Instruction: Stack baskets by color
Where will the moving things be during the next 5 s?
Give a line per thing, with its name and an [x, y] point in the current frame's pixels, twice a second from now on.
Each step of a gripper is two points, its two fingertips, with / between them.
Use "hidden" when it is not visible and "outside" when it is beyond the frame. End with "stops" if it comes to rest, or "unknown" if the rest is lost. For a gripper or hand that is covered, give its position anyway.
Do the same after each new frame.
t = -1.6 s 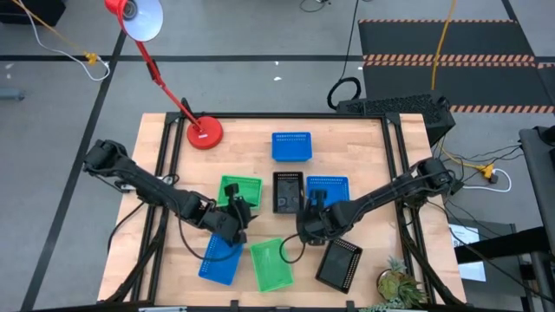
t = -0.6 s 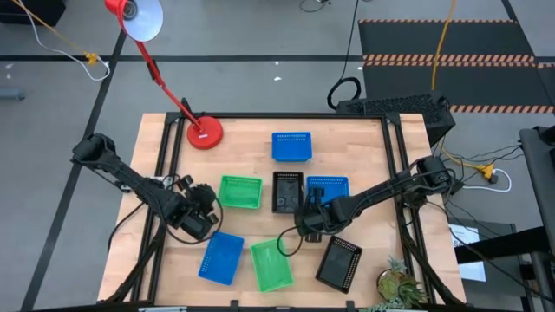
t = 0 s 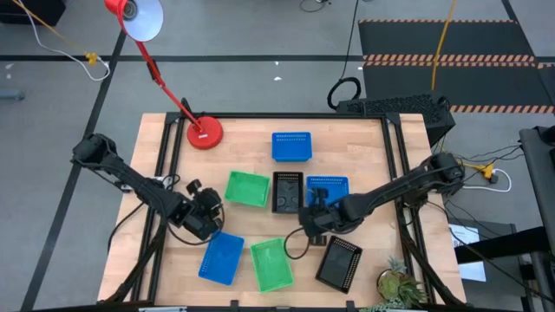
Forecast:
robot's left gripper: [218, 197]/[222, 205] [222, 204]/[225, 212] [240, 178]/[242, 186] [243, 185]/[243, 186] [242, 192]/[243, 193] [241, 196]/[241, 196] [240, 199]/[240, 199] [240, 199]/[240, 199] [256, 188]/[256, 188] [254, 179]/[254, 179] [252, 170]/[252, 172]
robot's right gripper: [305, 216]/[305, 215] [309, 214]/[309, 213] [309, 214]/[309, 213] [313, 216]/[313, 215] [314, 218]/[314, 216] [314, 218]/[314, 216] [314, 218]/[314, 217] [313, 217]/[313, 216] [304, 178]/[304, 176] [302, 153]/[302, 152] [297, 158]/[297, 153]

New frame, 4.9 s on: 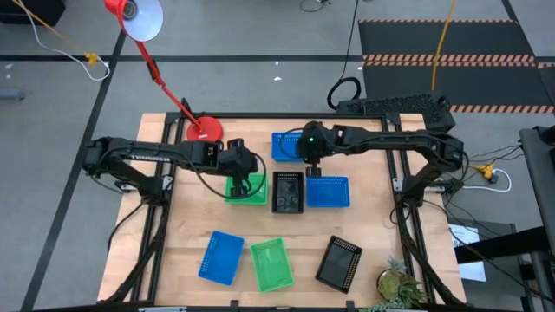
blue plastic basket: [291, 146] [292, 146] [293, 146] [293, 146] [294, 145] [302, 148] [313, 163] [324, 180] [333, 182] [332, 184] [329, 186]
robot's left gripper: [252, 170]/[252, 171] [252, 172]/[252, 173] [252, 172]/[252, 173] [252, 175]/[252, 176] [252, 175]/[252, 177] [252, 175]/[252, 177] [253, 175]/[254, 177] [254, 181]/[254, 183] stops
robot's right gripper: [298, 156]/[298, 152] [296, 162]/[296, 156] [297, 157]/[297, 156] [298, 158]/[298, 156] [299, 157]/[299, 156] [306, 154]/[306, 154] [323, 175]/[323, 175] [334, 197]/[334, 197] [343, 198]/[343, 198] [340, 200]/[340, 200] [336, 200]/[336, 199]

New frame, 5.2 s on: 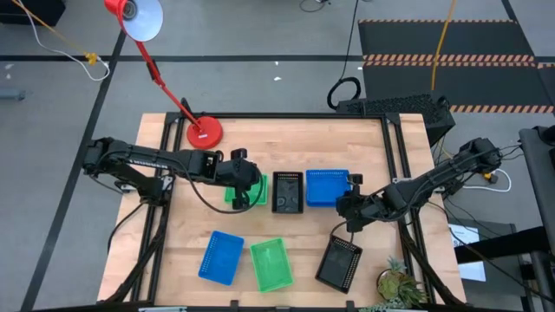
black plastic basket: [338, 264] [338, 264] [338, 264] [338, 264] [338, 264] [338, 264] [338, 264] [342, 260] [332, 245] [311, 224] [301, 208]
robot's left gripper: [257, 181]/[257, 182] [259, 181]/[259, 182] [259, 181]/[259, 182] [259, 181]/[259, 182] [261, 182]/[261, 183] [261, 186]/[262, 188] [261, 186]/[261, 188] [263, 186]/[263, 188] [270, 197]/[270, 199] [272, 214]/[272, 215] [277, 217]/[275, 228]
robot's right gripper: [336, 199]/[336, 199] [336, 201]/[336, 200] [335, 204]/[335, 199] [333, 206]/[334, 198] [334, 227]/[334, 218] [337, 237]/[337, 229] [337, 244]/[337, 232] [335, 236]/[335, 235] [324, 224]/[324, 223] [307, 198]/[307, 197] [300, 183]/[301, 183]

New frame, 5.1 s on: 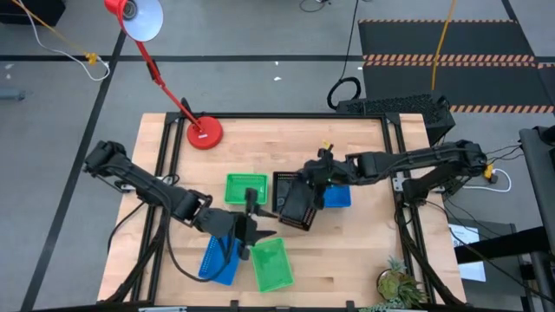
black plastic basket: [300, 205] [297, 195] [297, 195] [296, 194] [295, 193] [294, 192] [293, 191] stops
robot's left gripper: [279, 217]/[276, 231] [289, 222]/[286, 235] [288, 208]/[286, 219] [287, 208]/[283, 219] [284, 206]/[282, 214] [283, 209]/[283, 210] [283, 209]/[283, 210] [292, 208]/[292, 209] [291, 215]/[291, 216] [289, 210]/[289, 211] [288, 210]/[288, 211]
robot's right gripper: [300, 181]/[301, 180] [299, 170]/[299, 170] [300, 171]/[300, 170] [300, 171]/[300, 170] [300, 171]/[300, 170] [299, 171]/[300, 170] [303, 168]/[305, 160] [326, 173]/[329, 163] [333, 181]/[335, 169] stops

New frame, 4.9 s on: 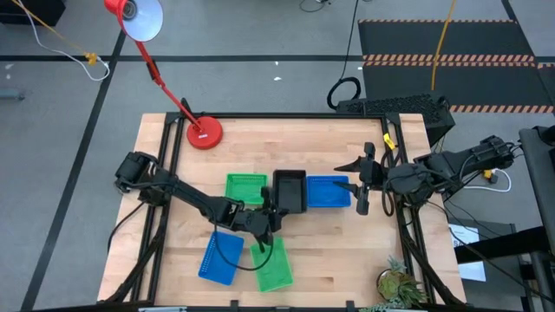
green plastic basket: [271, 264] [271, 264] [271, 264] [271, 264] [271, 264] [271, 264] [272, 263] [274, 260] [274, 259] [271, 247] [261, 225]
robot's left gripper: [288, 212]/[288, 212] [288, 206]/[287, 211] [290, 216]/[290, 224] [276, 243]/[273, 251] [263, 265]/[259, 273] [258, 265]/[253, 272] [254, 261]/[252, 264] [257, 260]/[255, 263] [261, 262]/[257, 268] [260, 262]/[260, 263] [259, 249]/[258, 249]

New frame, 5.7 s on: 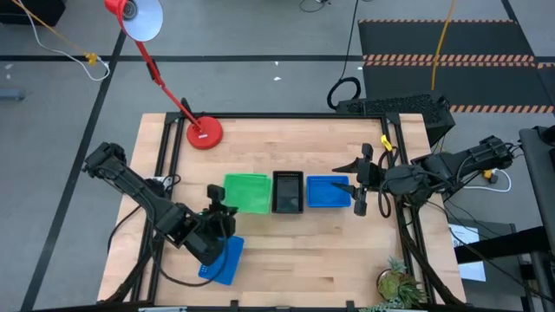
blue plastic basket: [221, 257] [221, 257] [221, 257] [221, 257] [221, 257] [221, 257] [222, 256] [230, 244] [248, 216] [267, 188] [278, 172]
robot's left gripper: [238, 209]/[238, 209] [233, 201]/[233, 202] [236, 197]/[236, 198] [238, 198]/[238, 201] [247, 209]/[247, 217] [222, 236]/[222, 244] [228, 226]/[228, 238] [229, 231]/[229, 232] [250, 199]/[250, 199] [253, 158]/[254, 158] [261, 162]/[261, 163]
robot's right gripper: [331, 181]/[333, 170] [331, 181]/[333, 170] [331, 181]/[333, 170] [331, 181]/[333, 170] [330, 181]/[332, 170] [327, 183]/[329, 172] [327, 183]/[329, 171] [327, 183]/[329, 171] [314, 187]/[315, 175] [303, 172]/[309, 161] [294, 165]/[300, 156]

